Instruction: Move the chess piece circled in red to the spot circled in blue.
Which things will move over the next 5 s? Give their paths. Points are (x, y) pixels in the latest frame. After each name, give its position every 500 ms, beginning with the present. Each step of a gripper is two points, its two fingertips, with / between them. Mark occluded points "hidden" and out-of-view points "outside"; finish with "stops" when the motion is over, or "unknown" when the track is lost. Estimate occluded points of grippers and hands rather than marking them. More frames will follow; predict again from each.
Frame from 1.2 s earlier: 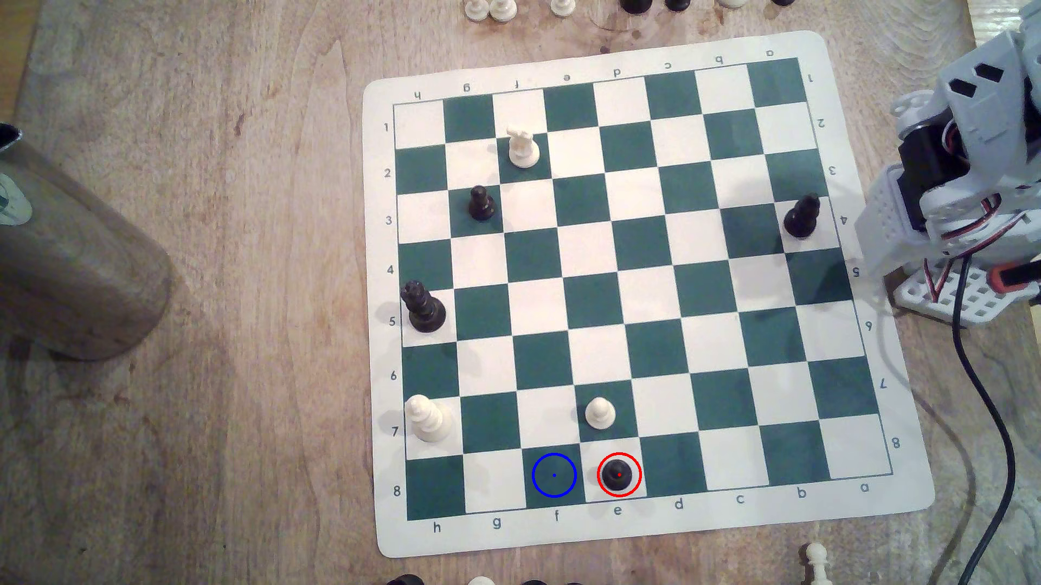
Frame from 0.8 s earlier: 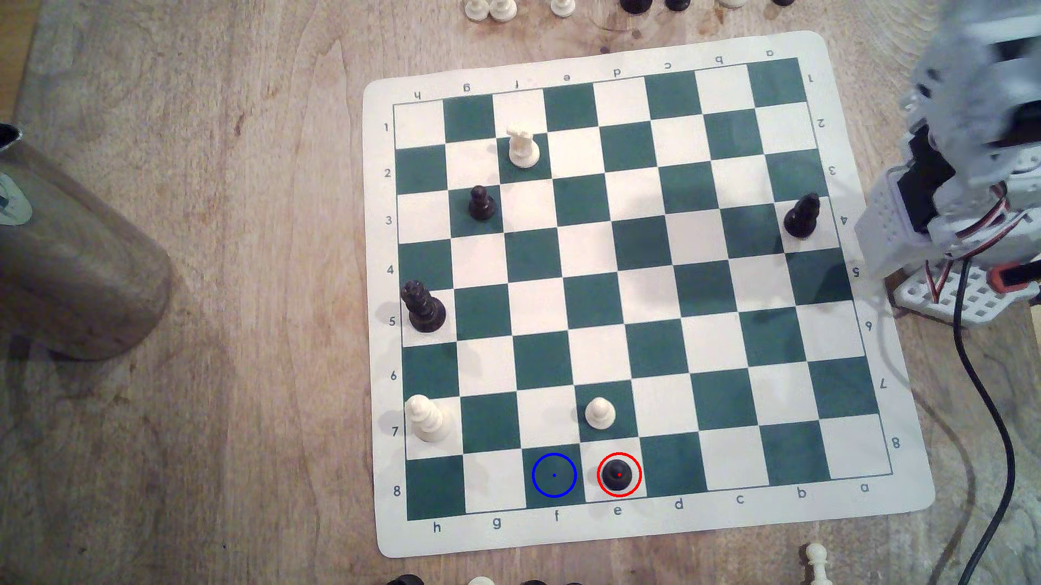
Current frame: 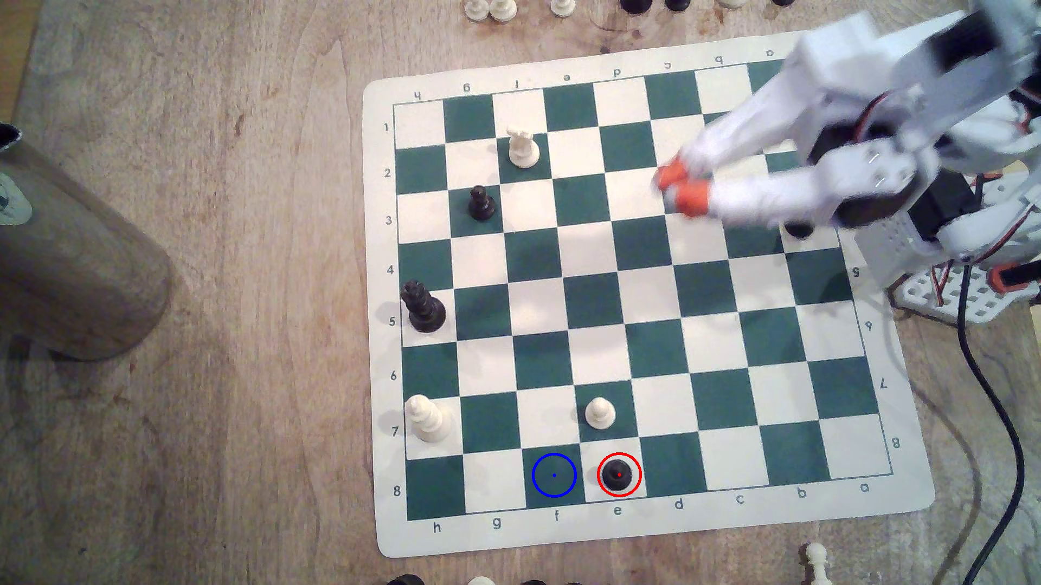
black chess pawn: (615, 476) (615, 476) (615, 476) (615, 476) (615, 476) (615, 476) (614, 474) (595, 481) (558, 479) (549, 476) (549, 477)
gripper: (641, 214)/(641, 214) (664, 344)/(675, 359) (650, 415)/(669, 440) (633, 450)/(646, 467) (620, 467)/(635, 488) (606, 480)/(621, 500) (599, 472)/(604, 480) (594, 469)/(600, 478) (552, 482)/(558, 491) (533, 475)/(538, 484) (539, 472)/(544, 481)

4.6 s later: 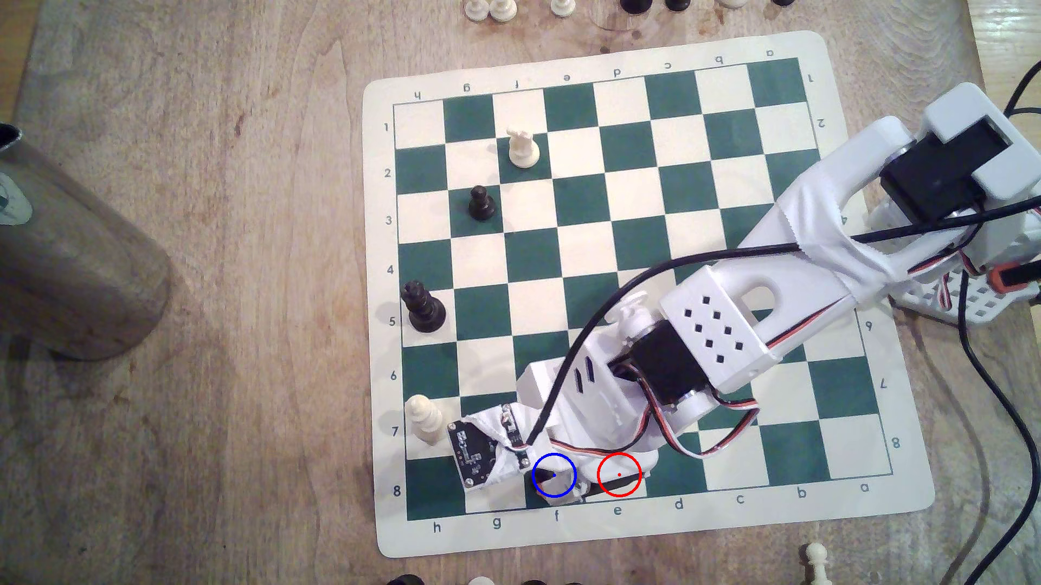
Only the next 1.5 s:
gripper: (533, 475)/(538, 485) (541, 472)/(546, 481) (551, 467)/(570, 502) (561, 445)/(592, 500)

